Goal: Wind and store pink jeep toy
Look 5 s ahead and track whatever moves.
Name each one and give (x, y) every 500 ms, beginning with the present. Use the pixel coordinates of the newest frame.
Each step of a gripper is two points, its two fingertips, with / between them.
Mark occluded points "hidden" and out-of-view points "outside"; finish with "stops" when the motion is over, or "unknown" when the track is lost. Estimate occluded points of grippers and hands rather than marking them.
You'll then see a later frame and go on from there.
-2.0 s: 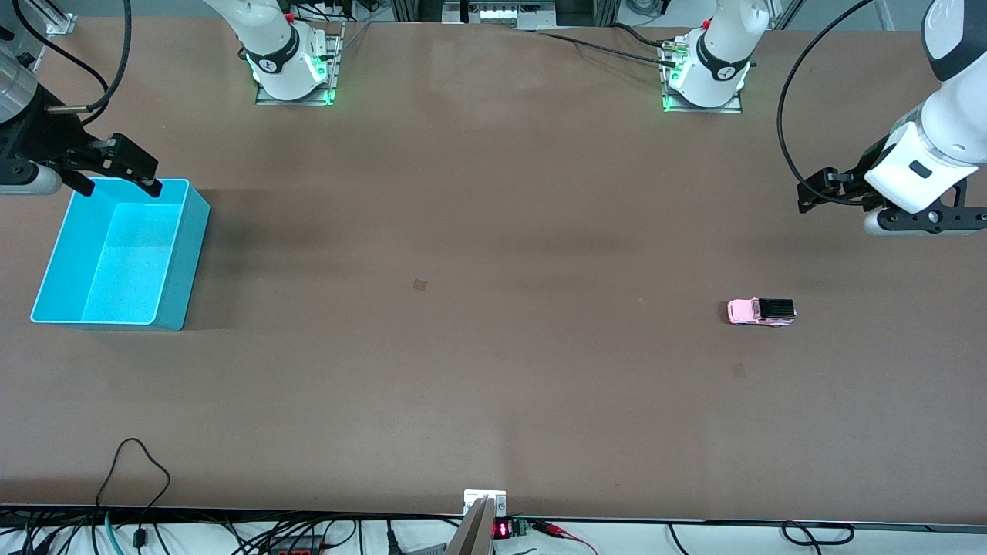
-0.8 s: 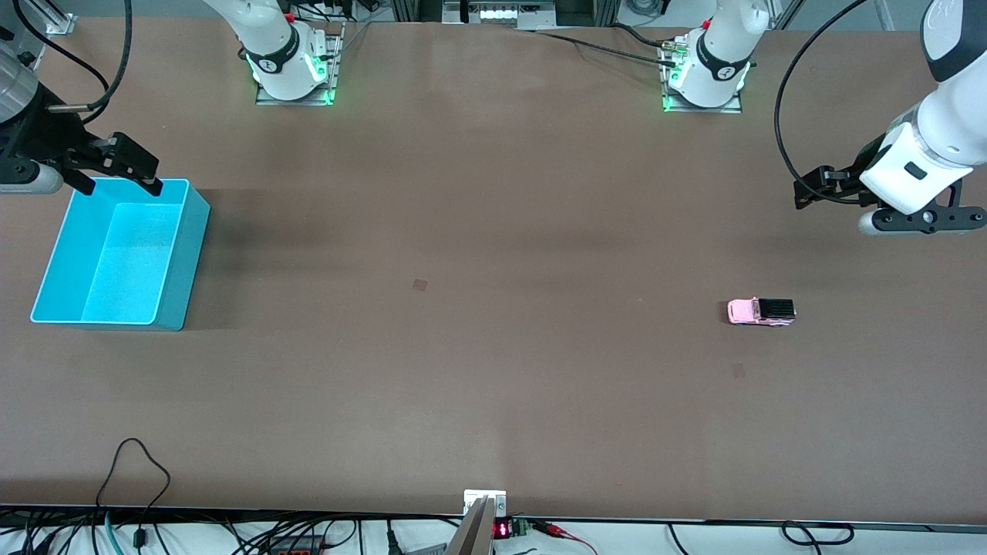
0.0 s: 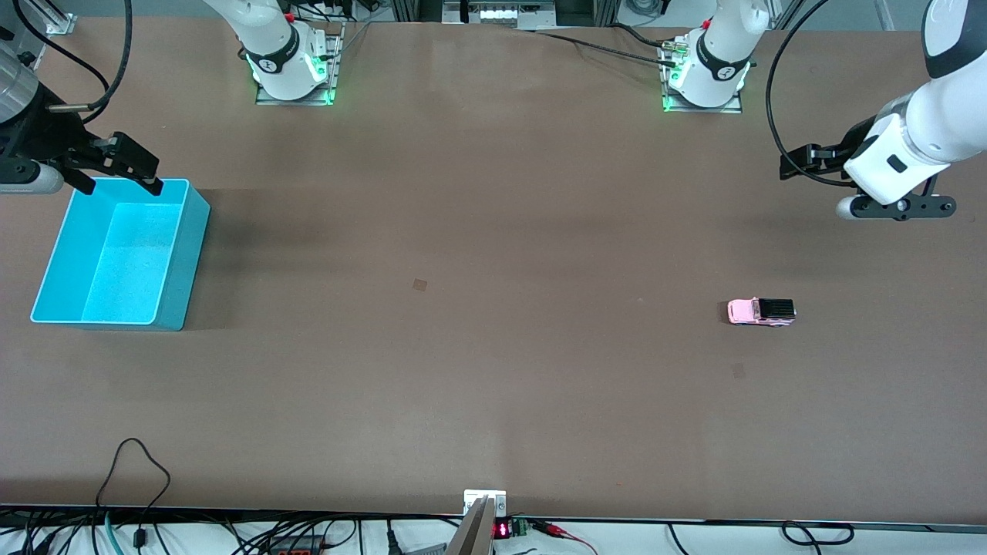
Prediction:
pink toy jeep: (762, 311) (762, 311) (762, 311) (762, 311) (762, 311) (762, 311) (762, 311) (762, 311) (798, 311) (825, 311) (839, 311)
robot's left gripper: (783, 172)/(839, 172) (787, 170)/(835, 194) (803, 223)/(832, 264) (780, 270)/(794, 313) (775, 289)/(782, 329) (769, 294)/(774, 329) (767, 302)/(769, 322) (768, 301)/(770, 321) (802, 300)/(805, 320) (835, 300)/(838, 321) (851, 301)/(853, 321)
robot's right gripper: (95, 189)/(157, 190) (96, 189)/(158, 189) (90, 185)/(152, 185) (85, 178)/(148, 179) (82, 177)/(146, 178) (78, 175)/(143, 177) (78, 174)/(143, 176) (77, 173)/(142, 175) (76, 173)/(141, 174) (74, 162)/(140, 163) (76, 159)/(142, 161)

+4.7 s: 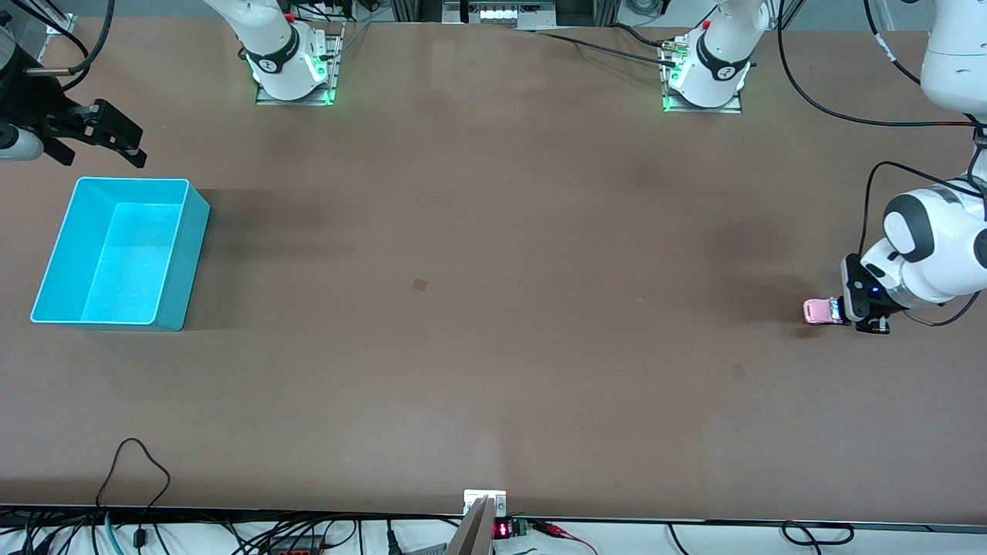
pink toy jeep: (837, 311) (841, 311) (844, 311) (848, 311) (851, 311) (858, 312) (862, 313) (862, 313) (857, 311) (837, 309) (794, 306)
robot's left gripper: (844, 300)/(847, 321) (857, 301)/(860, 321) (858, 301)/(861, 321) (858, 301)/(861, 321) (860, 302)/(863, 322) (868, 303)/(871, 323) (870, 303)/(873, 323) (870, 303)/(873, 323) (858, 299)/(861, 325) (856, 294)/(860, 332) (862, 281)/(869, 322)

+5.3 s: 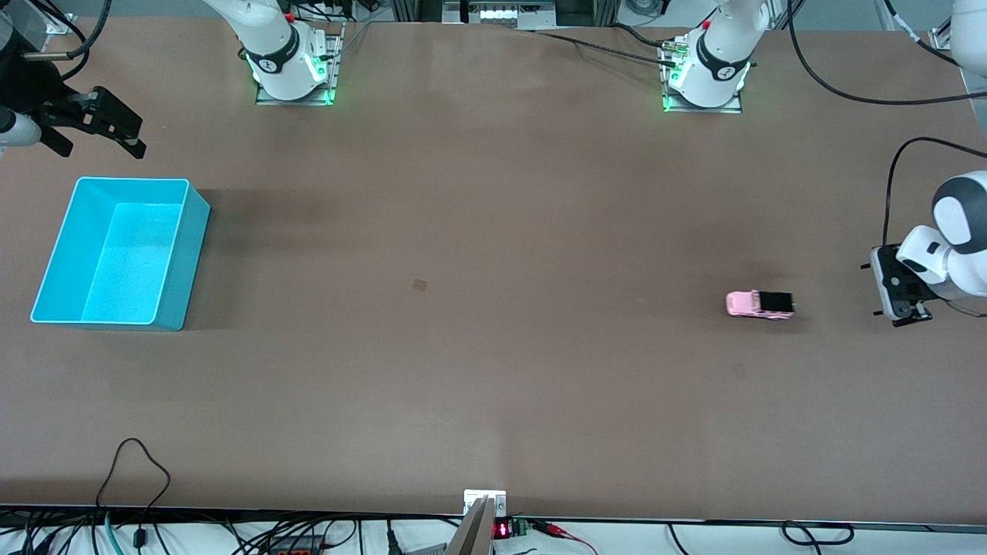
pink toy jeep: (760, 304) (680, 298) (590, 290) (504, 284) (416, 275) (360, 268) (330, 265) (321, 264) (312, 264) (310, 269) (299, 263)
robot's left gripper: (865, 269)/(877, 311) (852, 241)/(868, 285) (812, 208)/(844, 246) (791, 201)/(841, 226) (800, 232)/(858, 246) (832, 259)/(891, 253) (827, 232)/(889, 235) (816, 221)/(877, 223) stops
robot's right gripper: (73, 152)/(140, 153) (74, 152)/(141, 153) (75, 152)/(141, 154) (75, 153)/(141, 154) (82, 159)/(147, 159) (125, 187)/(182, 172) (206, 228)/(243, 196) (268, 259)/(293, 223) (291, 282)/(310, 248) (300, 281)/(314, 255) (289, 269)/(300, 250)

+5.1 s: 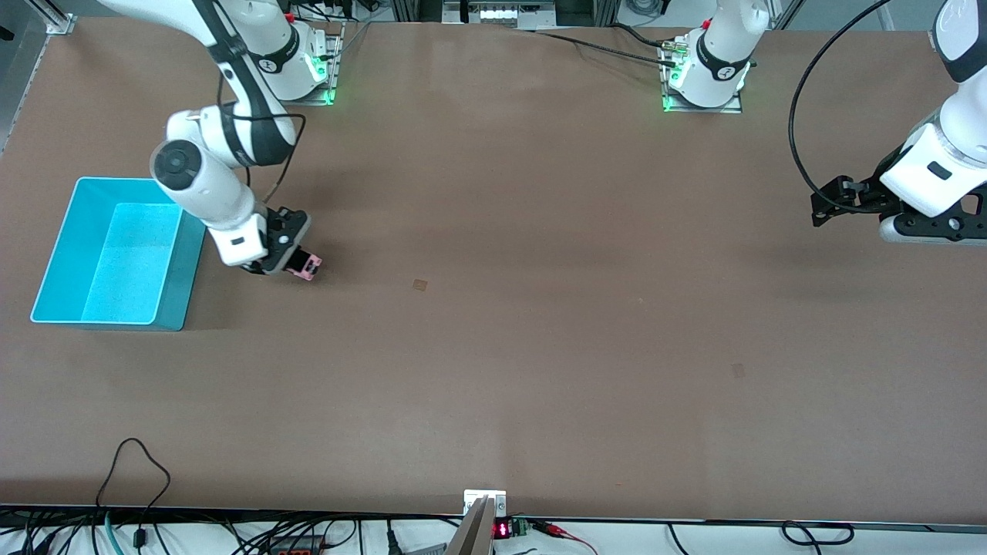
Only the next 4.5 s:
pink toy jeep: (296, 262) (218, 264) (153, 252) (133, 247) (146, 250) stops
robot's right gripper: (281, 267)/(293, 249) (200, 261)/(222, 249) (129, 249)/(154, 244) (119, 249)/(142, 247) (133, 250)/(155, 249) (97, 256)/(141, 252) (74, 256)/(126, 243) (75, 243)/(135, 233) (100, 208)/(160, 204) (114, 162)/(175, 160)

